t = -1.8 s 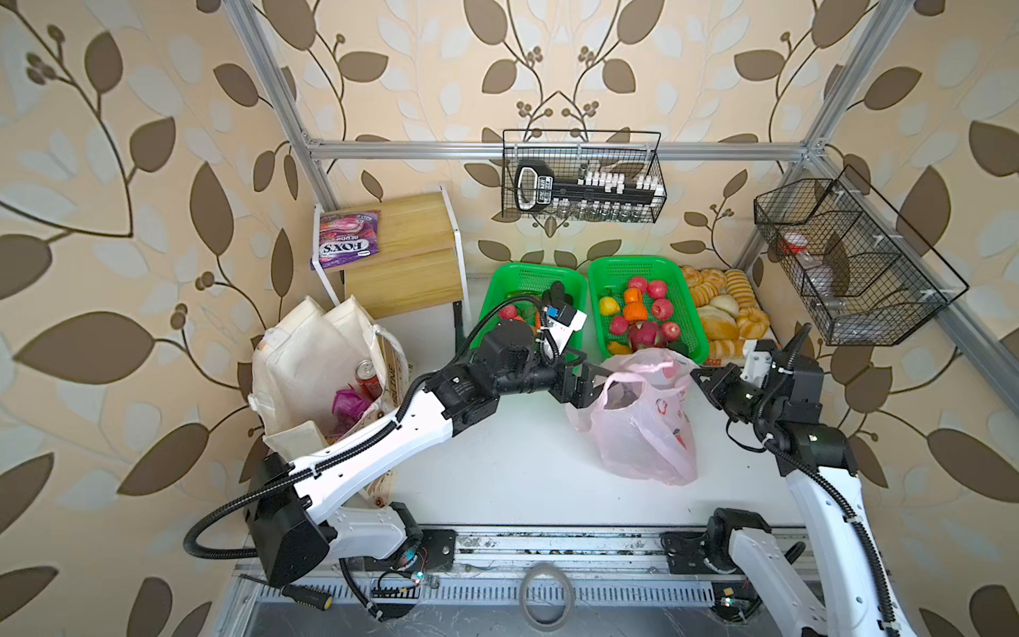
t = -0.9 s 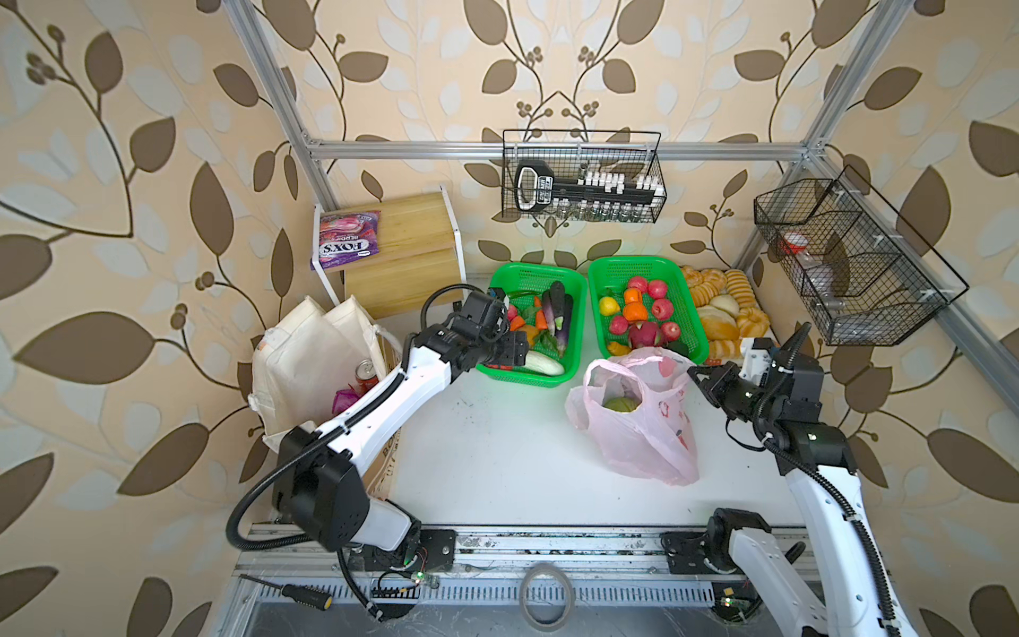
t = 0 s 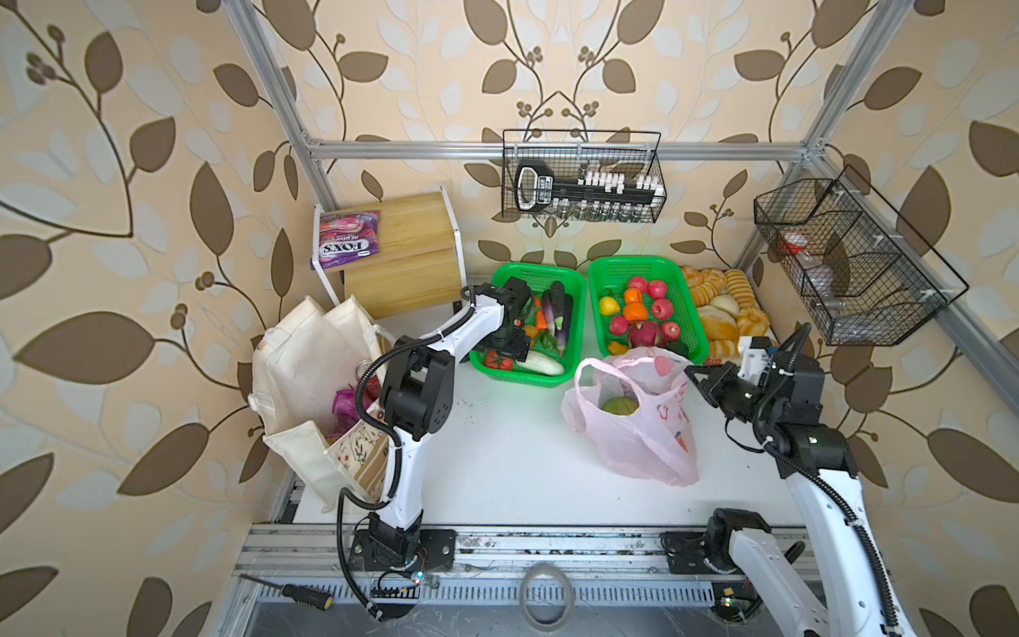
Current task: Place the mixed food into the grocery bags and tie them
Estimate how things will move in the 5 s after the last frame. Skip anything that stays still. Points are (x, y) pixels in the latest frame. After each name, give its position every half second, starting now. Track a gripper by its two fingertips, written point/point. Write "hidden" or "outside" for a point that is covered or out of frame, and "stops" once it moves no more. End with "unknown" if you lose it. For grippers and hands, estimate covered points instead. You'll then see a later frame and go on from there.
red tomato: (498, 360) (500, 360) (502, 342) (532, 362) (576, 397) (603, 397) (627, 397) hidden (629, 462) stops
left gripper: (503, 360)/(519, 354) (500, 360)/(516, 358) (497, 342)/(514, 339) (530, 367)/(546, 356) (573, 406)/(586, 389) (598, 404)/(613, 388) (621, 403)/(638, 387) (618, 402)/(634, 388) (575, 396)/(590, 379) (531, 355)/(538, 336) (525, 347)/(536, 336)

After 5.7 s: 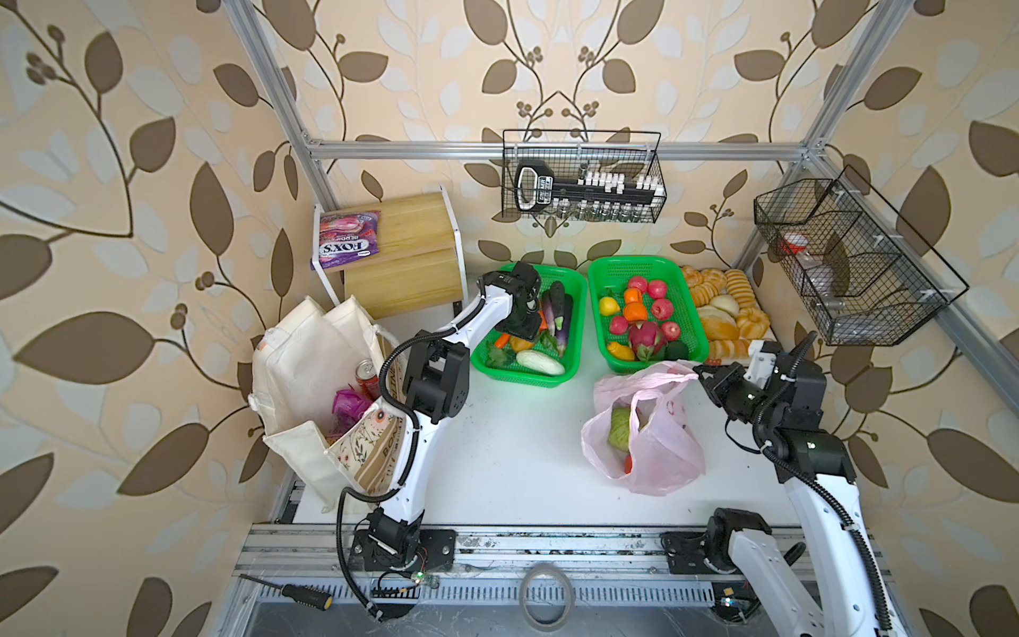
yellow-orange vegetable: (522, 339) (521, 338) (517, 334) (520, 336) (558, 373) (599, 412) (615, 417) hidden hidden hidden hidden
left gripper: (516, 338)/(533, 336) (516, 338)/(533, 338) (513, 335)/(530, 335) (515, 340)/(531, 334) (552, 384)/(566, 370) (592, 424)/(607, 412) (610, 424)/(625, 412) (619, 412)/(635, 399) (613, 404)/(628, 389) (608, 408)/(627, 392) (624, 407)/(646, 397)

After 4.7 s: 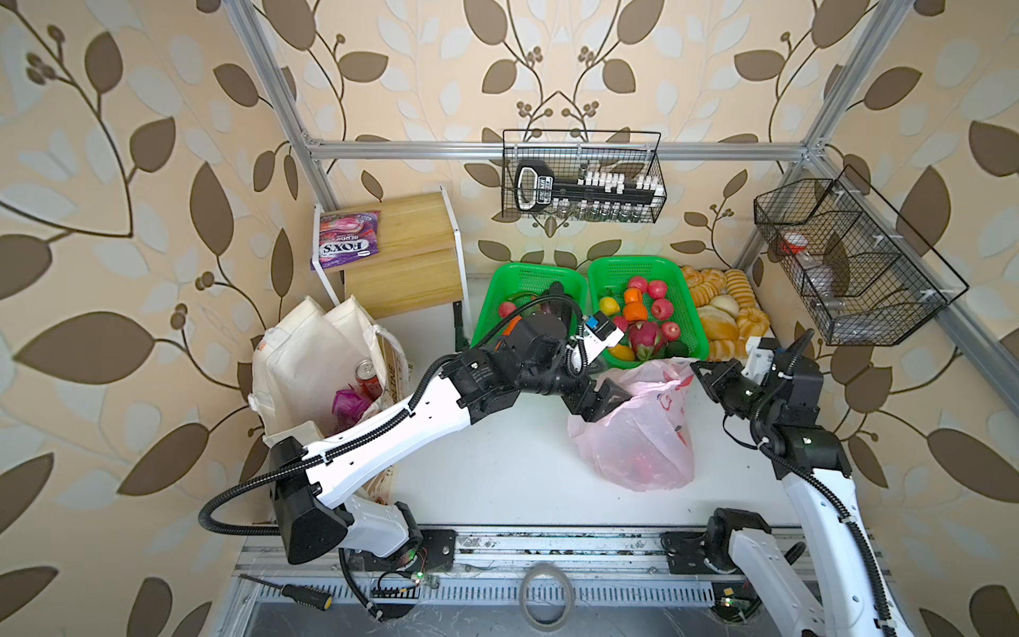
pink plastic bag: (637, 425) (635, 424) (635, 425) (640, 422) (639, 416) (621, 411) (607, 411) (592, 411) (577, 411) (563, 411) (551, 411)
yellow-orange vegetable: hidden hidden hidden hidden (619, 467) (600, 462) (584, 459) (568, 455) hidden hidden hidden
green cabbage: hidden hidden (621, 409) (624, 420) (623, 430) (608, 426) (596, 424) (583, 423) (570, 419) (558, 414) (548, 409)
left gripper: (608, 412)/(631, 397) (635, 403)/(656, 397) (639, 381)/(643, 376) (626, 366)/(630, 361) (600, 345)/(603, 340) (569, 335)/(572, 331) (555, 338)/(558, 333) (541, 340)/(544, 335) (528, 346)/(532, 337) (517, 355)/(521, 338) (514, 361)/(519, 340)
right gripper: (691, 363)/(691, 368) (689, 361)/(689, 366) (678, 357)/(685, 366) (681, 348)/(687, 364) (682, 343)/(683, 367) (662, 371)/(653, 394) (634, 387)/(628, 402) (605, 403)/(604, 411) (593, 395)/(593, 400) (592, 372)/(592, 377) (591, 354)/(591, 358)

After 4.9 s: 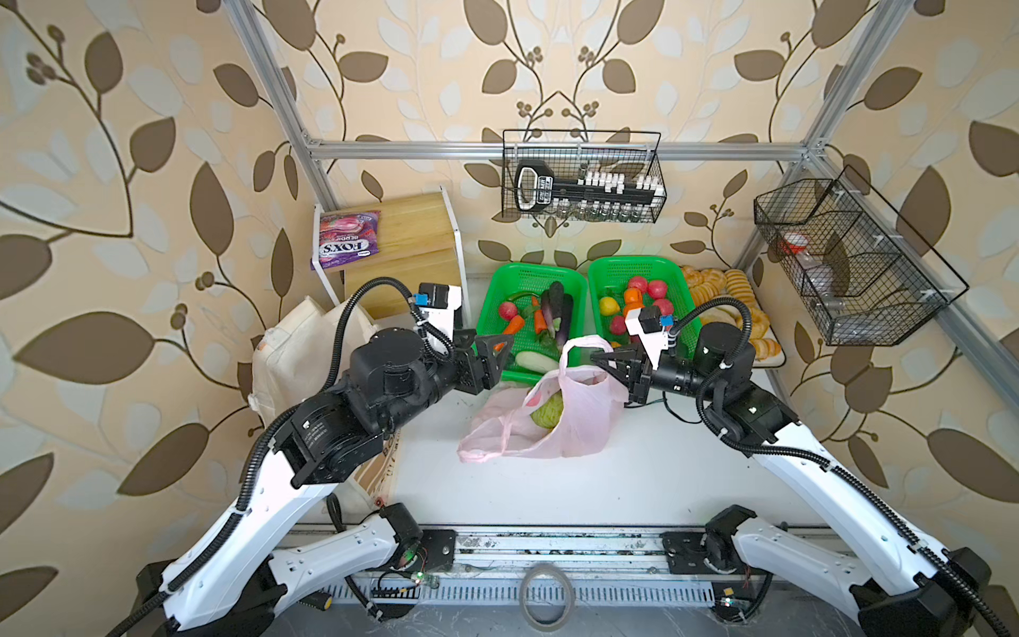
left gripper: (508, 361)/(513, 339) (538, 358)/(543, 342) (569, 354)/(574, 345) (583, 347)/(587, 341) (588, 336)/(591, 330) (596, 320)/(600, 314) stops
right gripper: (591, 354)/(591, 358) (591, 354)/(591, 358) (592, 354)/(592, 358) (588, 367)/(588, 373) (578, 372)/(573, 384) (576, 361)/(573, 373) (585, 348)/(574, 356) (583, 348)/(574, 357) (577, 354)/(574, 361) (581, 353)/(579, 359) (586, 352)/(584, 357)

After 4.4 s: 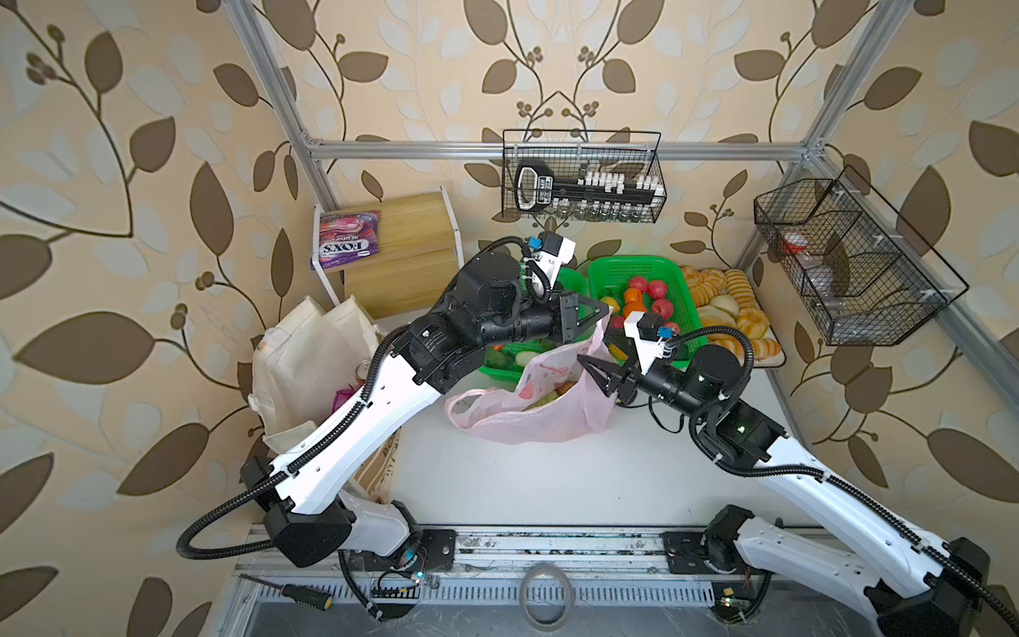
pink plastic bag: (545, 395) (542, 393) (540, 392) (543, 391) (553, 391) (557, 393) (557, 393) (557, 393) (557, 392) (557, 426) (561, 448)
yellow-orange vegetable: hidden hidden hidden hidden hidden hidden hidden hidden (545, 427) (554, 450) hidden
left gripper: (607, 312)/(610, 307) (604, 316)/(607, 311) (602, 320)/(605, 315) (590, 324)/(595, 316) (523, 355)/(535, 335) (504, 376)/(517, 355) (512, 382)/(527, 363) (513, 377)/(522, 365) (504, 354)/(507, 347) (511, 352)/(515, 346) (549, 350)/(554, 344)
right gripper: (580, 354)/(578, 360) (585, 352)/(583, 358) (591, 350)/(588, 355) (591, 346)/(589, 351) (597, 338)/(596, 343) (597, 338)/(596, 342) (597, 338)/(596, 342) (597, 338)/(596, 342) (593, 348)/(592, 354) (583, 359)/(583, 365) (575, 362)/(575, 373)

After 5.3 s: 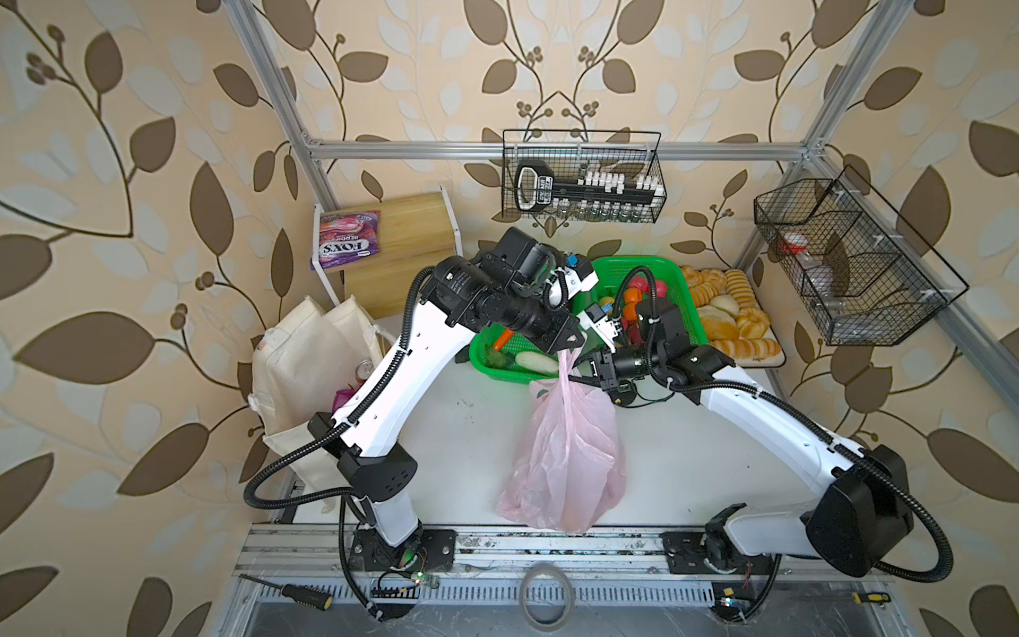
left gripper: (578, 346)/(584, 339) (584, 342)/(592, 336) (588, 342)/(596, 336) (591, 342)/(599, 336) (591, 342)/(599, 336) (591, 344)/(600, 337) (592, 347)/(602, 339) (584, 351)/(606, 343) (564, 347)/(580, 330) stops
right gripper: (572, 363)/(570, 377) (580, 365)/(578, 379) (583, 373)/(581, 387) (580, 376)/(578, 389) (584, 381)/(583, 393) (581, 383)/(580, 393) (576, 382)/(575, 390) (572, 380)/(572, 385) (575, 369)/(575, 374) stops

